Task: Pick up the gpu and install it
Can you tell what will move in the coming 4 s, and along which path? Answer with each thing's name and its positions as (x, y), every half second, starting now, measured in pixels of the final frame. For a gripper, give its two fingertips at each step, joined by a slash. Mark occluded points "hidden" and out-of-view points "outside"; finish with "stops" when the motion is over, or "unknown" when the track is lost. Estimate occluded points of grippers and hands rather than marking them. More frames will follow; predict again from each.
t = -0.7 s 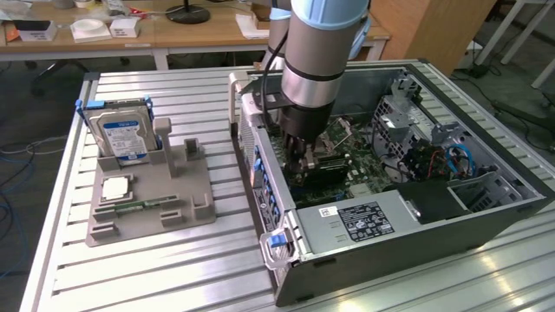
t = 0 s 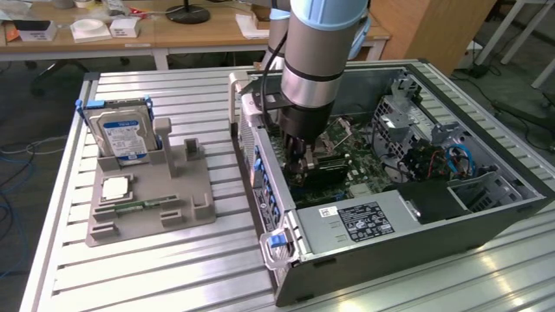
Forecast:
gripper: (290, 174)/(290, 174) (290, 173)/(290, 173) (291, 169)/(291, 169) (292, 166)/(292, 166) (285, 167)/(285, 167) (279, 167)/(279, 167) (278, 167)/(278, 167) (278, 170)/(278, 170) (283, 169)/(283, 169)

